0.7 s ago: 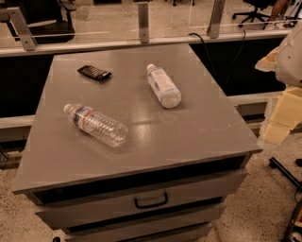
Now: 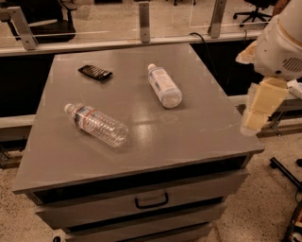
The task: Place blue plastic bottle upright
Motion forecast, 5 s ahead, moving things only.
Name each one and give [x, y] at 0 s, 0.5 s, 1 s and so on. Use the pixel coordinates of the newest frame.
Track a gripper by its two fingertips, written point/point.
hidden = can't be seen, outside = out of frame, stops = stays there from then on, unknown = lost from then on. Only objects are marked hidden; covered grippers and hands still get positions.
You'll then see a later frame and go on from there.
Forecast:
plastic bottle with blue and white label: [165, 87] [165, 87] [165, 87] [165, 87] [165, 87] [165, 87] [164, 87] [162, 86] [160, 86] [164, 82] [170, 76]
robot gripper with yellow fingers: [248, 132]/[238, 60] [215, 108]/[207, 49] [185, 90]/[187, 41] [161, 80]/[172, 37] [143, 81]/[158, 40] [143, 90]/[157, 51] [143, 93]/[154, 60] [142, 91]/[150, 68] [141, 89]/[146, 76] [145, 85]/[150, 71] [151, 75]/[154, 62]

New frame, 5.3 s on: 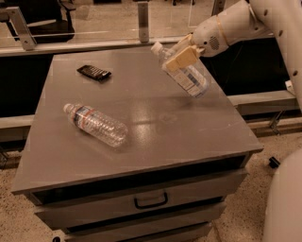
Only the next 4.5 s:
plastic bottle with blue and white label: [182, 71] [182, 70] [178, 67] [176, 60] [174, 55] [180, 59] [186, 65] [190, 70] [194, 74] [200, 76]
robot gripper with yellow fingers: [165, 68]/[168, 54] [165, 66]/[168, 52] [162, 61]/[167, 47] [169, 52]/[173, 39] [170, 48]/[176, 35] [177, 53]/[183, 39] [183, 59]/[189, 45] [187, 63]/[193, 50] [191, 68]/[197, 53] [199, 78]/[197, 47]

